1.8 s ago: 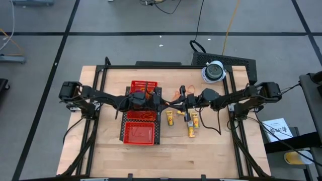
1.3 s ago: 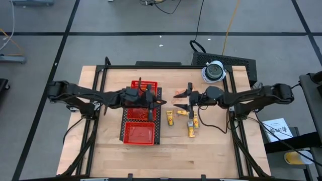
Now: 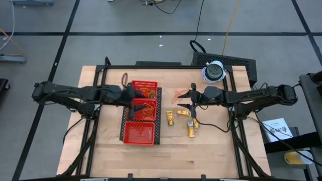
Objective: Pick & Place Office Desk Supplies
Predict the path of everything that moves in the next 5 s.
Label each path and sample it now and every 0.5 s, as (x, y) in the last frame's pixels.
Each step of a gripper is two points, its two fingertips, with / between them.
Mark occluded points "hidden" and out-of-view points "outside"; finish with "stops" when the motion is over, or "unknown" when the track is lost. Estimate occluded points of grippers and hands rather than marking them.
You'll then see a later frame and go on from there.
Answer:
yellow glue tube: (184, 113) (184, 113) (184, 113) (183, 112) (183, 112) (180, 105) (175, 99) (174, 97) (167, 103) (154, 114) (141, 126)
robot's left gripper: (146, 98)/(147, 106) (143, 94)/(143, 103) (146, 94)/(147, 103) (146, 93)/(148, 102) (149, 95)/(151, 103) (158, 94)/(160, 102) (166, 94)/(169, 100) (173, 94)/(176, 101) (172, 95)/(173, 97) (161, 97)/(161, 98) (140, 123)/(140, 125)
robot's right gripper: (178, 104)/(178, 97) (177, 104)/(178, 98) (179, 109)/(180, 104) (186, 115)/(186, 110) (186, 116)/(187, 113) (181, 106)/(181, 104) (175, 98)/(175, 96) (175, 97)/(175, 95) (175, 97)/(175, 95) (180, 99)/(182, 93) (186, 98)/(189, 92)

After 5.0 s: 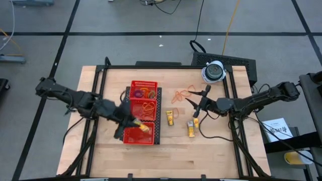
yellow glue tube: (141, 126) (143, 132) (144, 135) stops
yellow glue tube: (195, 120) (195, 120) (195, 120) (195, 120) (195, 120) (196, 118) (195, 110) (195, 109) (194, 107) (194, 105) (194, 104)
robot's left gripper: (140, 123)/(140, 125) (142, 121)/(141, 127) (142, 118)/(141, 128) (136, 102)/(137, 111) (136, 95)/(138, 104) stops
robot's right gripper: (186, 98)/(189, 92) (186, 98)/(189, 92) (186, 98)/(189, 92) (186, 104)/(188, 98) (192, 126)/(192, 121) (199, 131)/(200, 127) (199, 120)/(201, 117) (205, 117)/(206, 115) (199, 117)/(202, 111) (196, 112)/(200, 106) (197, 110)/(200, 105)

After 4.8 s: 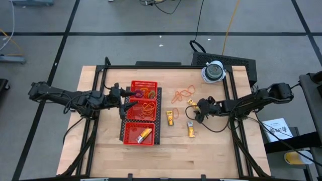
yellow glue tube: (194, 105) (193, 103) (183, 96) (182, 96) (182, 96) (182, 97) (182, 97) (179, 97) (166, 106) (151, 119) (138, 129)
robot's left gripper: (136, 94)/(138, 102) (136, 93)/(139, 101) (145, 91)/(146, 98) (167, 96)/(169, 103) (178, 93)/(181, 100) (177, 90)/(180, 96) (177, 92)/(180, 97) (178, 96)/(178, 96) (164, 100)/(164, 100) (148, 117)/(148, 117) (134, 128)/(134, 129)
robot's right gripper: (196, 111)/(200, 105) (196, 107)/(198, 104) (184, 99)/(185, 95) (183, 98)/(184, 94) (183, 98)/(184, 95) (182, 100)/(184, 96) (182, 100)/(184, 96) (182, 100)/(184, 96) (186, 95)/(189, 91) stops

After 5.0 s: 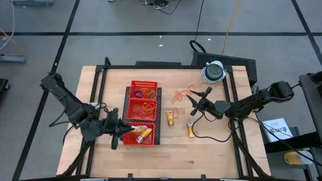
yellow glue tube: (138, 129) (129, 135) (135, 135) stops
orange rubber band: (191, 89) (191, 89) (191, 89) (191, 89) (191, 89) (190, 90) (189, 90) (187, 90) (185, 95) (184, 100) (185, 102)
robot's left gripper: (134, 128)/(134, 129) (133, 122)/(134, 127) (137, 111)/(138, 116) (138, 98)/(140, 103) (128, 89)/(130, 92) (128, 89)/(130, 92) (128, 89)/(130, 92) (128, 88)/(130, 91) (133, 90)/(134, 94) (153, 92)/(156, 102) (173, 96)/(175, 106)
robot's right gripper: (187, 95)/(189, 91) (187, 95)/(189, 91) (187, 95)/(189, 91) (185, 96)/(187, 93) (194, 88)/(197, 86) (192, 90)/(195, 88) (193, 90)/(193, 90) (187, 85)/(187, 85) (184, 91)/(184, 91) (185, 96)/(185, 96) (186, 99)/(186, 99)

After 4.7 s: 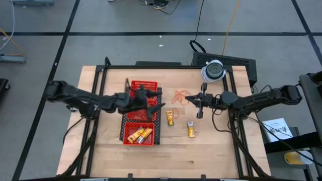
orange rubber band: (184, 101) (185, 103) (185, 103) (185, 103) (180, 103) (172, 103) (159, 105) (149, 107) (148, 108) stops
robot's left gripper: (162, 94)/(165, 104) (179, 97)/(182, 107) (183, 98)/(186, 108) (185, 105)/(185, 108) (184, 105)/(184, 106) (172, 103)/(172, 103) (158, 105)/(158, 105) (149, 106)/(149, 106) (149, 105)/(150, 109) (145, 101)/(147, 108) (143, 106)/(144, 113)
robot's right gripper: (186, 98)/(186, 98) (186, 100)/(186, 100) (186, 100)/(186, 100) (186, 100)/(186, 100) (185, 101)/(186, 100) (186, 104)/(187, 97) stops

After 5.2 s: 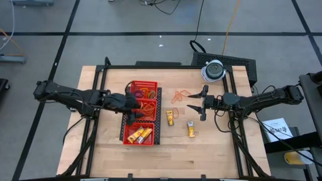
orange rubber band: (176, 113) (176, 113) (176, 113) (176, 113) (176, 113) (176, 113) (179, 111) (180, 109) (180, 106) (181, 107) (183, 111)
robot's left gripper: (143, 108)/(144, 115) (141, 106)/(144, 112) (137, 96)/(138, 104) (134, 89)/(137, 96) (134, 88)/(137, 95) (133, 86)/(137, 93) (133, 86)/(137, 93) (136, 87)/(140, 93) (151, 93)/(153, 100) (167, 99)/(168, 107) (181, 105)/(182, 114)
robot's right gripper: (187, 105)/(188, 97) (187, 105)/(188, 97) (187, 102)/(188, 94) (179, 106)/(180, 100) (177, 112)/(178, 106) (178, 111)/(178, 110) (178, 107)/(178, 107) (180, 100)/(180, 100) (179, 101)/(179, 101) (180, 101)/(180, 101) (181, 107)/(181, 107)

